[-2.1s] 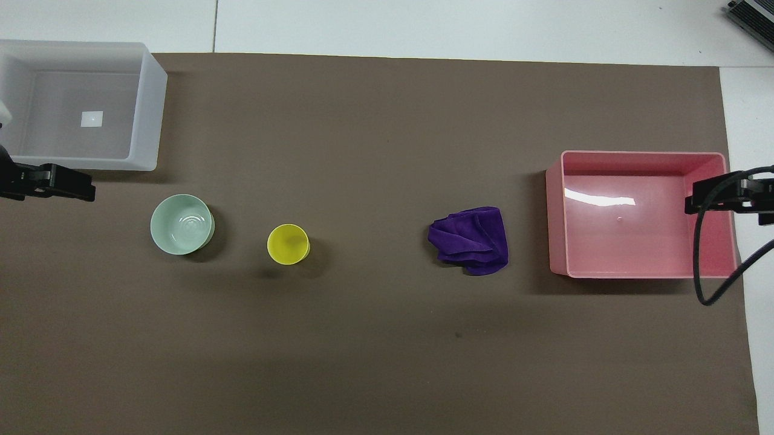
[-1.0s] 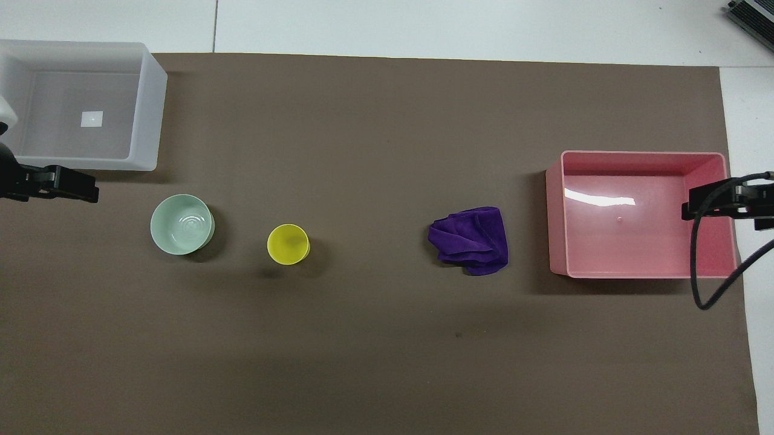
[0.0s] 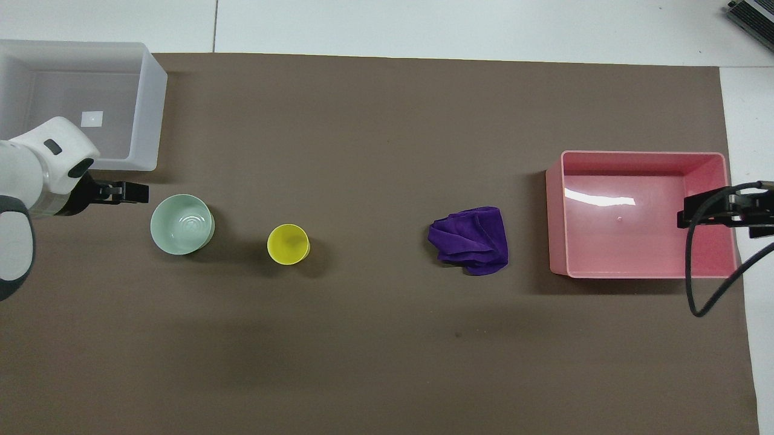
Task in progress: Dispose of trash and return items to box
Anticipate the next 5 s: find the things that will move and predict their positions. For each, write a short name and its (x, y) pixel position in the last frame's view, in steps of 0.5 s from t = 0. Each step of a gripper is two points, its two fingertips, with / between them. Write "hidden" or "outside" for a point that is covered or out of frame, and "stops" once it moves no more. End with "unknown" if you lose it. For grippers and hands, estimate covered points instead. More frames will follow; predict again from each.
pale green bowl: (183, 225) (183, 225) (183, 225) (184, 222) (155, 192) (107, 146) (70, 99) (78, 94) (86, 98) (89, 105) (89, 106)
robot's left gripper: (142, 195)/(90, 195) (168, 203)/(121, 202) (181, 213)/(139, 213) (167, 215)/(157, 215) (125, 190)/(123, 190) (68, 141)/(66, 141) (34, 94)/(32, 94) (51, 96)/(49, 96) (64, 104)/(62, 105) (72, 104)/(51, 107) (82, 90)/(31, 92)
robot's right gripper: (751, 230)/(683, 220) (748, 228)/(681, 219) (735, 234)/(669, 224) (691, 223)/(631, 216) (624, 206)/(567, 206) (562, 199)/(510, 202) (514, 208)/(468, 215) (482, 213)/(440, 224) (472, 222)/(432, 235) (467, 230)/(444, 237) (455, 233)/(452, 233)

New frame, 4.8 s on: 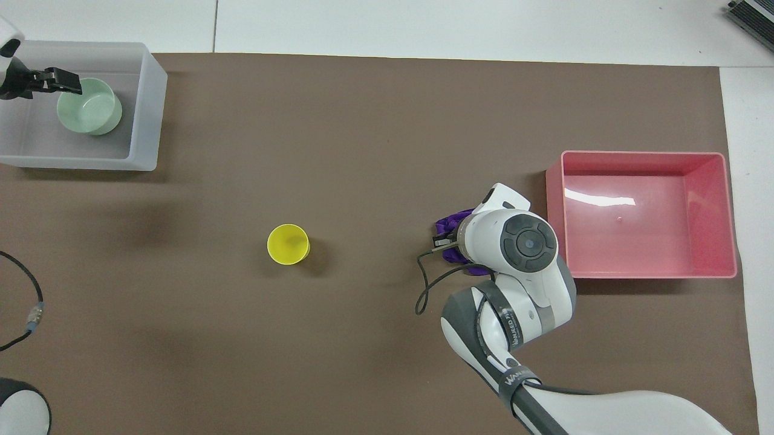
yellow cup: (288, 244) (288, 244) (288, 244) (288, 244) (288, 244) (288, 240) (288, 232) (289, 228) (227, 175) (115, 114) (58, 88)
purple cloth: (472, 239) (468, 231) (476, 224) (507, 214) (575, 204) (649, 195) (669, 199) (643, 206) (625, 208) (616, 208) (615, 210)
robot's left gripper: (74, 88)/(30, 92) (104, 116)/(51, 116) (190, 162)/(140, 162) (258, 200)/(211, 198) (280, 228)/(235, 224) (277, 230)/(252, 228) (267, 227)/(265, 227) (272, 226)/(271, 226) (208, 173)/(207, 173) (81, 112)/(79, 112) (7, 77)/(5, 78)
robot's right gripper: (457, 233)/(453, 234) (459, 229)/(456, 229) (471, 219)/(468, 218) (500, 208)/(497, 207) (573, 199)/(570, 198) (670, 189)/(666, 189) (691, 200)/(688, 200) (662, 207)/(659, 207) (639, 214)/(636, 214) (624, 208)/(622, 208) (638, 205)/(607, 205)

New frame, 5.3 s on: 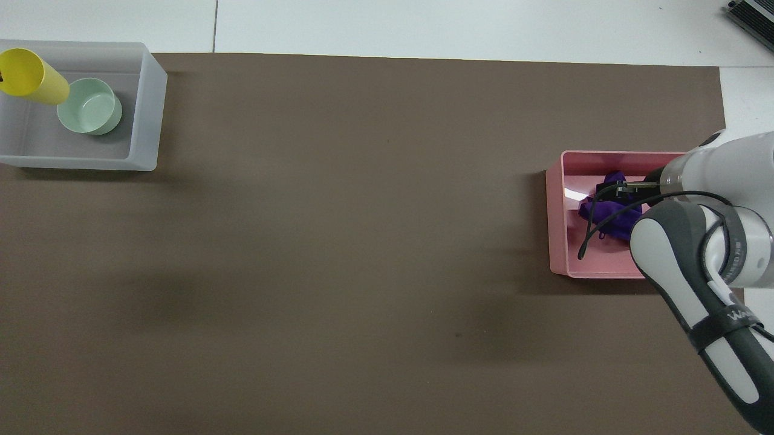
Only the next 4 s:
yellow cup: (31, 76) (25, 76) (47, 81) (69, 94) (74, 104) stops
robot's left gripper: outside outside (12, 80)/(11, 80) (37, 93)/(36, 93) (58, 95)/(32, 103) (75, 85)/(26, 92) (124, 141)/(69, 138) (99, 176)/(36, 170) (75, 183)/(8, 175)
robot's right gripper: (647, 199)/(600, 196) (670, 203)/(618, 199) (727, 205)/(664, 200) (769, 208)/(699, 208) (752, 209)/(686, 209) (753, 211)/(687, 213) stops

